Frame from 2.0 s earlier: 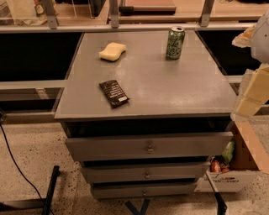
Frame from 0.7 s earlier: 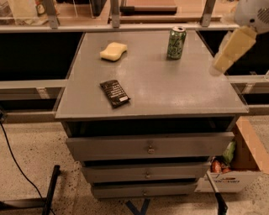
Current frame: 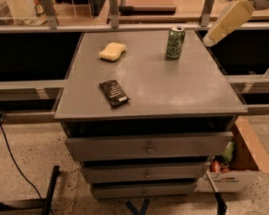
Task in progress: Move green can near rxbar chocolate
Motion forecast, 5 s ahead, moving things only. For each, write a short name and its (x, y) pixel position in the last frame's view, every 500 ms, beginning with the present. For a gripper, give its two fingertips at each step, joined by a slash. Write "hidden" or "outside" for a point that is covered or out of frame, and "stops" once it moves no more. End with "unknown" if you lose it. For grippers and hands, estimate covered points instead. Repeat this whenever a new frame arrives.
robot gripper with yellow fingers: (207, 42)/(218, 1) (200, 41)/(210, 0) (186, 39)/(198, 1) (177, 39)/(191, 3) (178, 39)/(192, 6) (177, 41)/(191, 11) (177, 43)/(190, 15) (175, 46)/(188, 20) (173, 50)/(185, 26) (170, 51)/(181, 28) (167, 50)/(177, 31)

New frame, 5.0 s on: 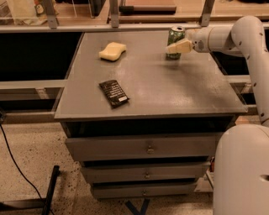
green soda can: (175, 43) (175, 42) (174, 41) (170, 41) (166, 46) (155, 58) (146, 66) (139, 68) (134, 71) (134, 73) (134, 74)
robot gripper with yellow fingers: (167, 50)/(177, 31) (168, 47)/(175, 34) (167, 45)/(174, 34) (165, 45)/(171, 34) (160, 50)/(166, 38) (150, 63)/(156, 49) (143, 71)/(147, 56) (137, 74)/(140, 57) (132, 79)/(134, 59) (133, 81)/(135, 60) (138, 90)/(137, 58)

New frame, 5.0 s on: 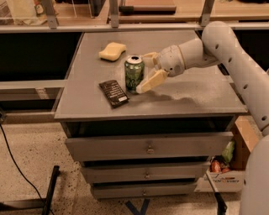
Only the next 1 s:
robot gripper with yellow fingers: (138, 90)/(137, 58) (151, 88)/(145, 50) (160, 78)/(159, 41)

